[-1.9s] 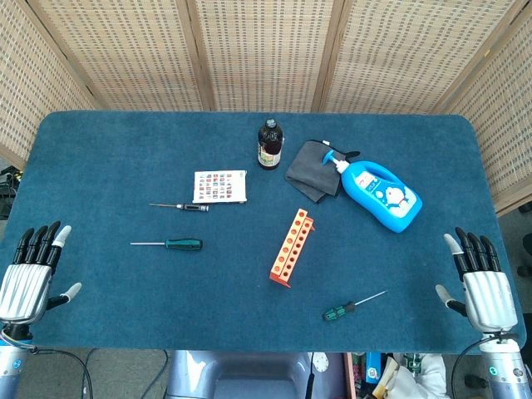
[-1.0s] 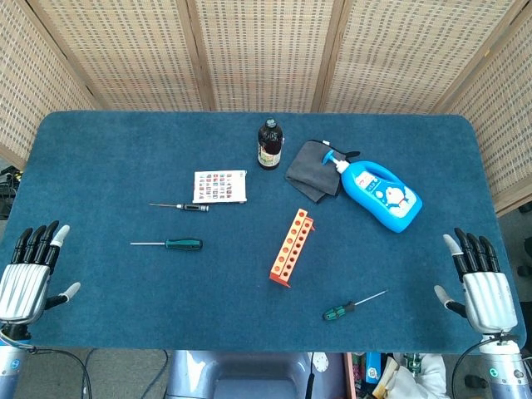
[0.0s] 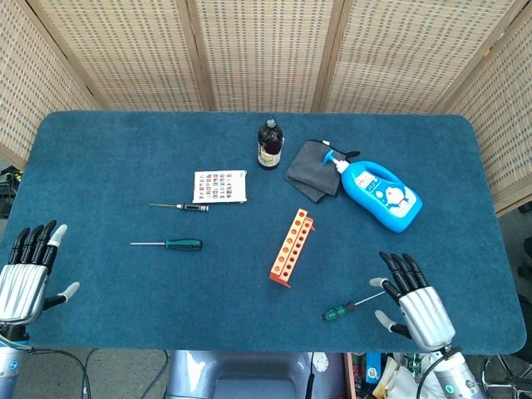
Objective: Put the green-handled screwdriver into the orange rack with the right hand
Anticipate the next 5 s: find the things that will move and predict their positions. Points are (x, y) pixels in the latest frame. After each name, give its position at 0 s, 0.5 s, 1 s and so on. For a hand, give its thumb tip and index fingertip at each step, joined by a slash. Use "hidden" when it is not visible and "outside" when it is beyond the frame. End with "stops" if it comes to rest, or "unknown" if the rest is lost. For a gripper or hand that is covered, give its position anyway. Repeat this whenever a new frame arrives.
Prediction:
green and black screwdriver: (350, 307) (350, 307) (350, 307) (350, 307) (350, 307) (350, 307) (351, 309) (350, 300) (351, 273) (361, 245) (349, 233)
right robot hand: (377, 312)/(371, 283) (348, 321)/(340, 297) (338, 322)/(330, 301) (337, 321)/(330, 301) (336, 322)/(330, 303) (336, 322)/(330, 304) (336, 322)/(333, 308) (336, 312)/(335, 298) (344, 281)/(348, 265) (357, 250)/(364, 235) (346, 234)/(356, 220)

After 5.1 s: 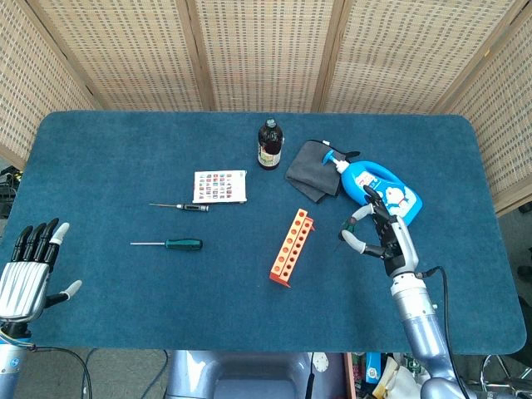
green and black screwdriver: (346, 232) (326, 224) (312, 216) (304, 215) (306, 217) (302, 222) (304, 222) (305, 223) (303, 226) (303, 227) (303, 230)
left robot hand: (81, 281)/(67, 224) (79, 281)/(66, 222) (80, 280)/(68, 222) (82, 281)/(70, 223) (84, 282)/(73, 223) (86, 282)/(76, 224) (86, 282)/(76, 224) (86, 282)/(77, 224) (87, 283)/(78, 225) stops
right robot hand: (343, 232)/(353, 218) (325, 223)/(335, 210) (314, 214)/(324, 200) (307, 213)/(316, 199) (308, 214)/(317, 200) (304, 220)/(313, 206) (305, 219)/(315, 206) (306, 220)/(316, 206) (305, 222)/(314, 209) (305, 225)/(314, 211) (305, 228)/(314, 214)

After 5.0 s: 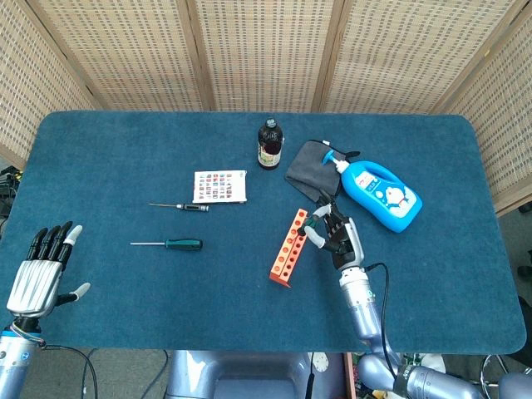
green and black screwdriver: (303, 230) (298, 237) (293, 242) (292, 243) (290, 244) (294, 245) (294, 246) (293, 246) (291, 248) stops
right robot hand: (305, 228)/(314, 214) (300, 236)/(308, 222) (295, 241)/(303, 229) (295, 243)/(301, 228) (296, 243)/(301, 223) (301, 243)/(305, 220) (300, 250)/(302, 227) (292, 254)/(294, 229) (284, 254)/(286, 229) (279, 257)/(281, 232) (279, 257)/(281, 231)

